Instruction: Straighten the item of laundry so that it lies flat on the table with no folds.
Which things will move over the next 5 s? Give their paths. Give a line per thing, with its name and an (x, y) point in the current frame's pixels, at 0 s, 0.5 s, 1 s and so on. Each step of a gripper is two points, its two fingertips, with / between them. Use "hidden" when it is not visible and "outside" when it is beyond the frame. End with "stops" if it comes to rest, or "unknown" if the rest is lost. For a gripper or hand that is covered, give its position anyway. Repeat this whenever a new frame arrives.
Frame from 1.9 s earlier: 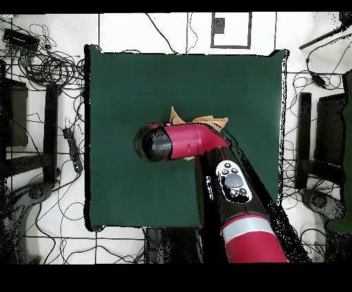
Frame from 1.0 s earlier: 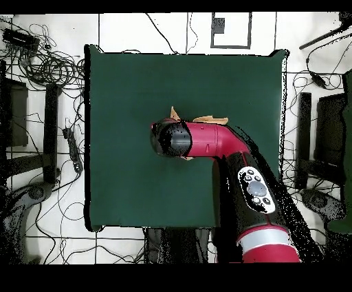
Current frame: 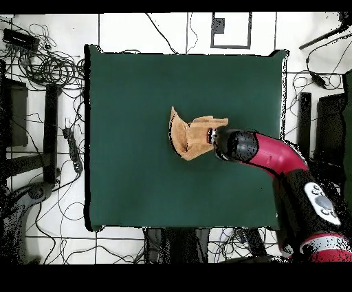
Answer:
gripper: (212, 134)/(222, 135) (217, 138)/(227, 140) (209, 133)/(219, 134) (198, 126)/(209, 127) (190, 123)/(200, 122) (189, 122)/(199, 122) (189, 123)/(200, 122) (190, 123)/(200, 123) (191, 121)/(201, 121) (191, 121)/(202, 121) (197, 123)/(208, 123)

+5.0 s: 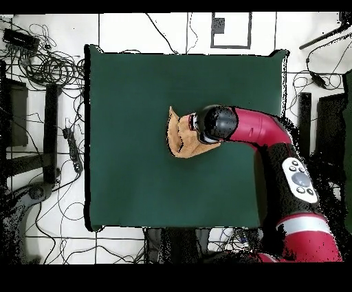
gripper: (196, 123)/(207, 123) (209, 120)/(220, 120) (205, 119)/(217, 119) (185, 114)/(197, 113) (180, 108)/(192, 107) (197, 110)/(208, 110) (183, 118)/(194, 118) (163, 119)/(173, 119) (166, 117)/(177, 118) (180, 120)/(190, 121) (188, 115)/(191, 116)

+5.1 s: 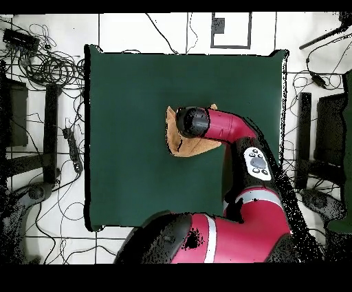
gripper: (191, 115)/(191, 115) (197, 116)/(197, 116) (199, 120)/(199, 120) (198, 124)/(198, 124) (202, 117)/(202, 117) (203, 116)/(203, 116) (205, 118)/(205, 118) (208, 121)/(208, 121) (205, 128)/(205, 128) stops

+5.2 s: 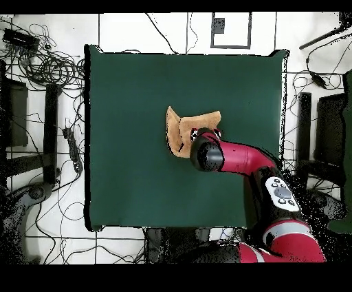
gripper: (205, 130)/(205, 130) (207, 130)/(207, 130) (209, 129)/(209, 129) (208, 128)/(208, 128) (199, 126)/(199, 126) (187, 126)/(187, 126) (181, 132)/(181, 132) (183, 139)/(183, 139) (198, 137)/(198, 137) (212, 134)/(212, 134) (214, 127)/(214, 127)

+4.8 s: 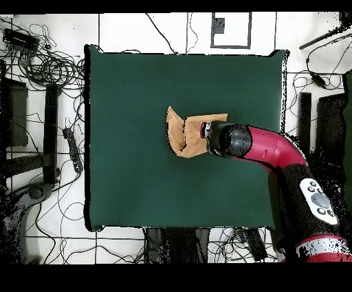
gripper: (213, 129)/(213, 129) (215, 126)/(215, 126) (211, 125)/(211, 125) (204, 123)/(204, 123) (209, 122)/(209, 122) (210, 124)/(210, 124) (213, 123)/(213, 123) (214, 124)/(214, 124) (215, 126)/(215, 126) stops

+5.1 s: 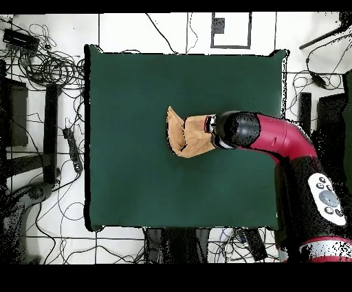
gripper: (218, 126)/(218, 126) (222, 125)/(222, 125) (225, 123)/(225, 123) (227, 118)/(227, 118) (225, 125)/(225, 125) (224, 127)/(224, 127) (226, 122)/(226, 122) (229, 116)/(229, 116) (231, 112)/(231, 112) stops

